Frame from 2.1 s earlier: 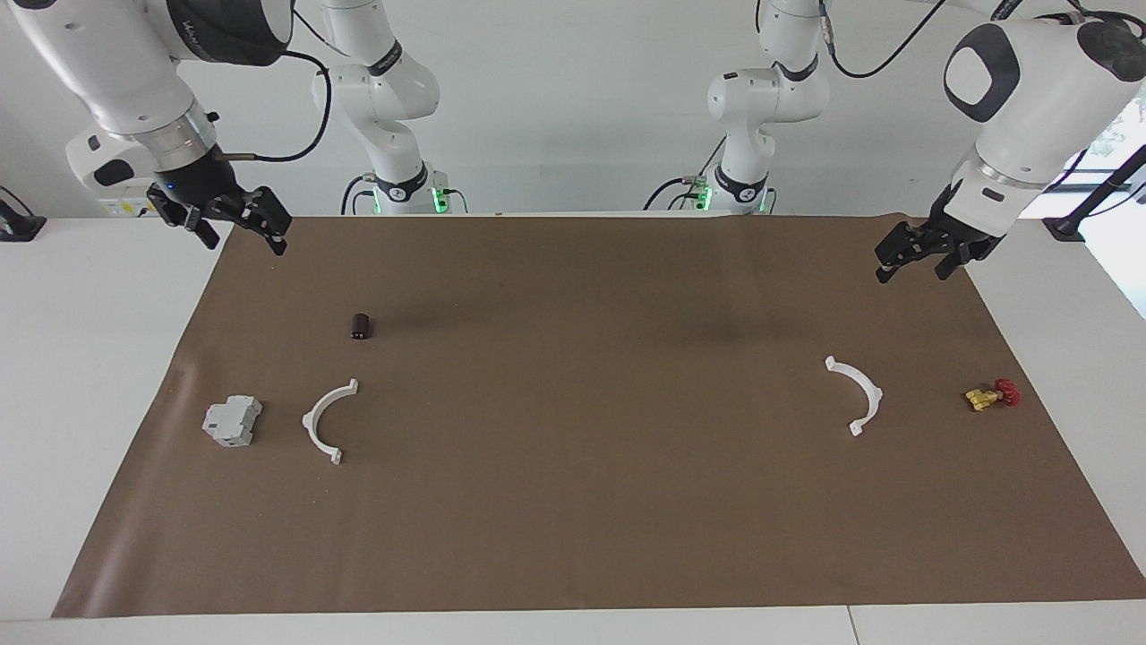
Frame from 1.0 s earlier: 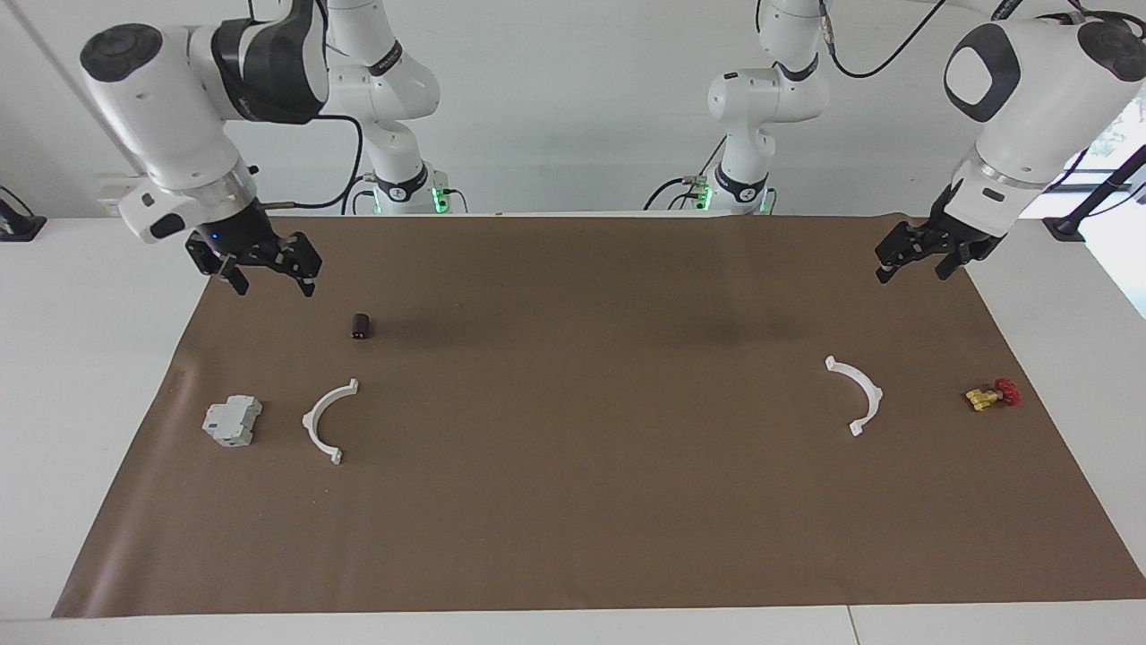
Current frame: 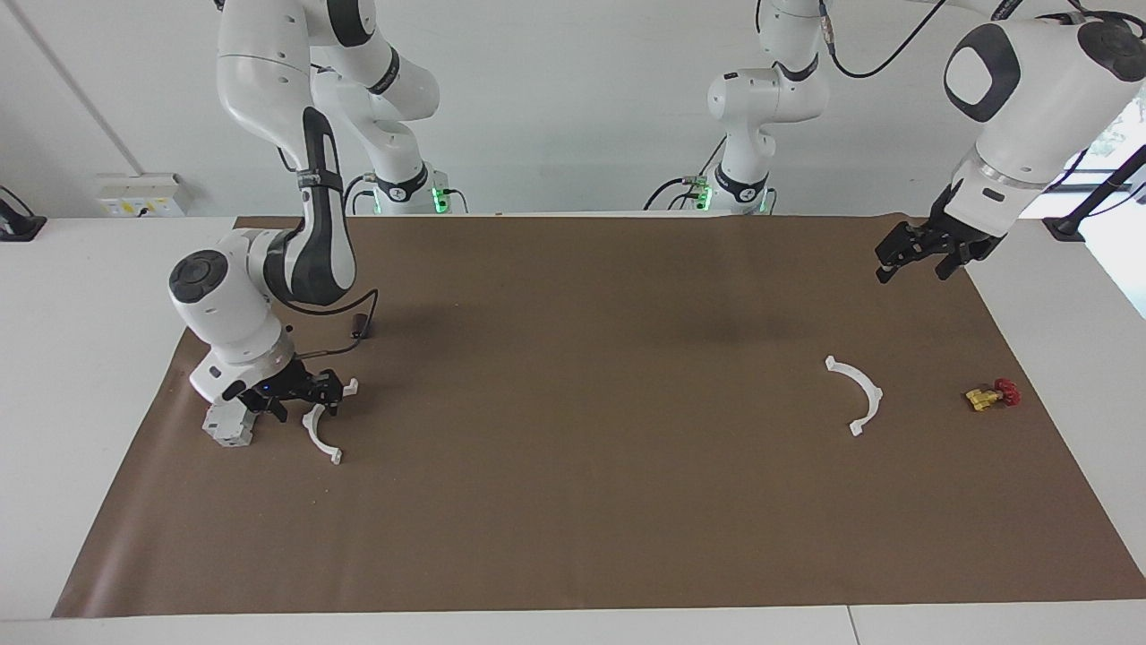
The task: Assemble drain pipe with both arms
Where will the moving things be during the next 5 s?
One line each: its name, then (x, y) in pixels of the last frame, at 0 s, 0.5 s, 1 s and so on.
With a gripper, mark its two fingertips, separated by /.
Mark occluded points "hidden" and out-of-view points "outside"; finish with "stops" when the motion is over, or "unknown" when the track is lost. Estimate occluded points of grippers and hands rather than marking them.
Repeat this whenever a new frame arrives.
white half-ring pipe clamp: (326, 419) (326, 419) (326, 419) (328, 417) (346, 411) (444, 401) (561, 402) stops
robot's left gripper: (886, 278)/(941, 273) (886, 278)/(941, 273) (886, 278)/(941, 273) (886, 278)/(941, 273) (886, 278)/(941, 273) (885, 278)/(941, 273) (884, 280)/(940, 276) (887, 321)/(941, 316) (869, 371)/(919, 368) (862, 381)/(907, 377) (864, 390)/(888, 388)
robot's right gripper: (285, 417)/(333, 411) (295, 421)/(328, 417) (297, 424)/(327, 420) (305, 426)/(316, 425) (317, 417)/(329, 415) (492, 397)/(503, 397) (539, 410)/(550, 409) (538, 410)/(549, 409) (537, 412)/(548, 411) (526, 411)/(573, 405) (370, 340)/(430, 345)

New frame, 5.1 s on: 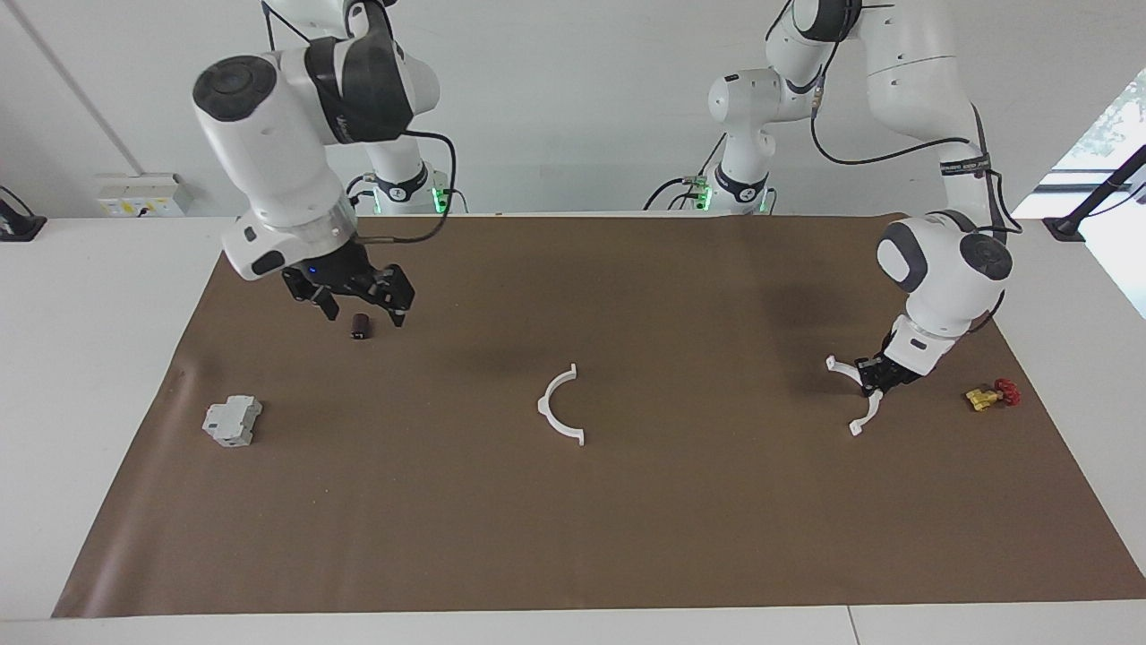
white half-ring pipe clamp: (859, 394) (860, 396) (777, 405) (679, 406) (642, 409) (625, 406) (612, 403) (607, 403) stops
robot's left gripper: (868, 391)/(883, 390) (877, 396)/(888, 395) (791, 406)/(802, 405) (675, 405)/(686, 403) (644, 407)/(654, 405) (628, 401)/(639, 399) (620, 403)/(631, 402) (618, 403)/(629, 402) (617, 403)/(627, 402) (615, 403)/(626, 402) (607, 397)/(618, 396)
robot's right gripper: (337, 315)/(398, 321) (243, 246)/(304, 250) (223, 239)/(286, 244) (218, 239)/(282, 243) (219, 240)/(283, 243) (222, 237)/(286, 241) stops

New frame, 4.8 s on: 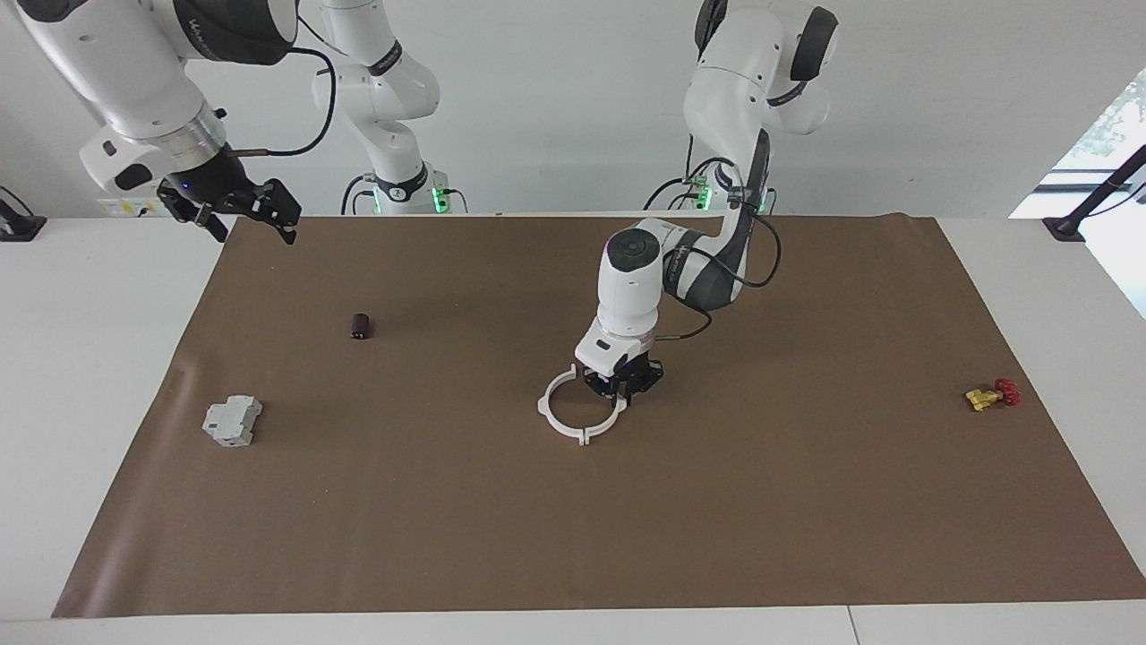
robot's left gripper: (613, 402)/(624, 401) (604, 395)/(614, 393) (608, 398)/(618, 396) (607, 402)/(618, 400) (607, 401)/(617, 399) (607, 401)/(617, 399) (590, 401)/(632, 395) (619, 409)/(667, 401) (730, 374)/(782, 369) (836, 328)/(891, 327) (894, 290)/(951, 291)

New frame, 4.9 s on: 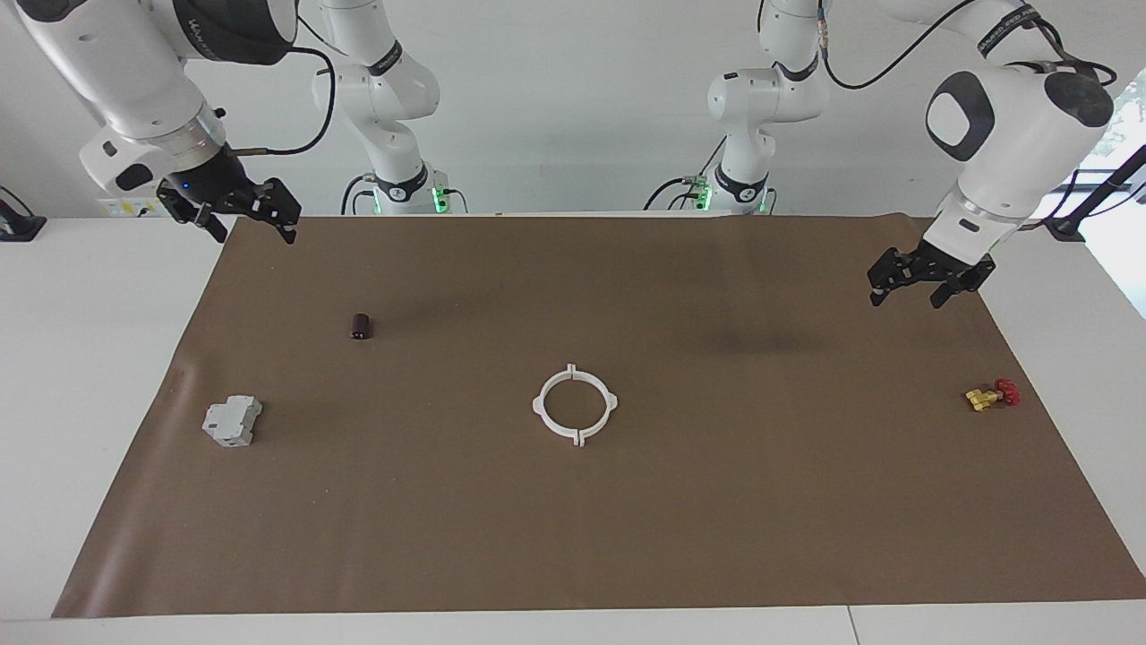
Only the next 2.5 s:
robot's left gripper: (888, 294)/(945, 296) (899, 268)/(957, 270) (906, 258)/(964, 260) (899, 266)/(956, 267) stops

